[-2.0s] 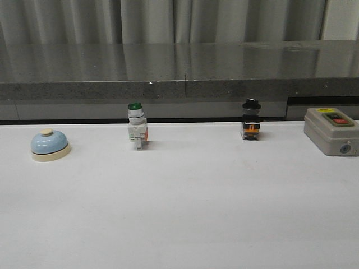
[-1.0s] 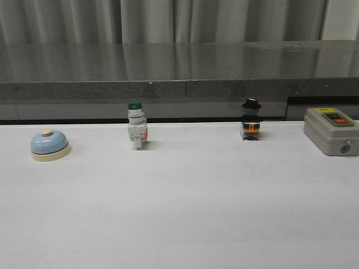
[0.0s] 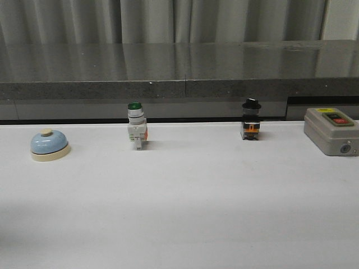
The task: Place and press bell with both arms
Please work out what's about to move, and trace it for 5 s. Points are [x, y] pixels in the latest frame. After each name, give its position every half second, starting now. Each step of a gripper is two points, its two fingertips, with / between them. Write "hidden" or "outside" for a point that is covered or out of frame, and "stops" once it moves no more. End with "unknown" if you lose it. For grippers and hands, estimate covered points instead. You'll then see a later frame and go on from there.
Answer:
blue bell with cream base: [50, 146] [50, 146] [50, 146] [49, 145] [46, 143] [44, 140] [57, 113] [118, 114] [187, 140] [189, 150] [190, 160]
robot's left gripper: outside outside outside/[39, 93] [22, 139]/[60, 141] [27, 151]/[63, 153] [32, 152]/[57, 153] [19, 114]/[48, 113] [113, 117]/[141, 120] [180, 145]/[207, 153] [178, 166]/[208, 177] [173, 155]/[212, 167]

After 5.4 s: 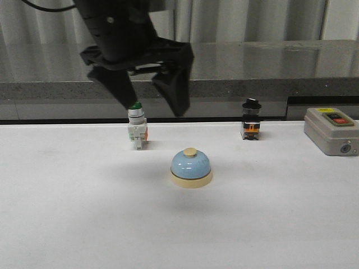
robot's left gripper: [129, 107]/[168, 113] outside/[21, 67] outside outside outside outside outside outside stops

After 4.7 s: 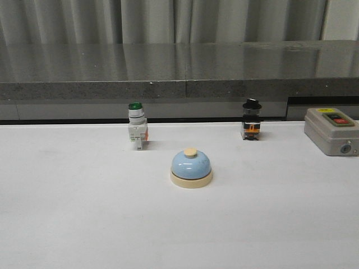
robot's right gripper: outside outside outside outside outside [263, 111]/[263, 111] [201, 131]/[201, 131] [193, 139]/[193, 139] [192, 148]/[192, 148] [225, 66]/[225, 66] outside

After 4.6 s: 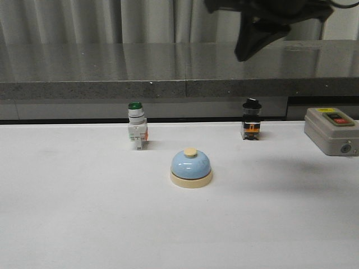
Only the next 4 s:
robot's right gripper: [244, 55]/[244, 55] outside outside outside outside outside stops

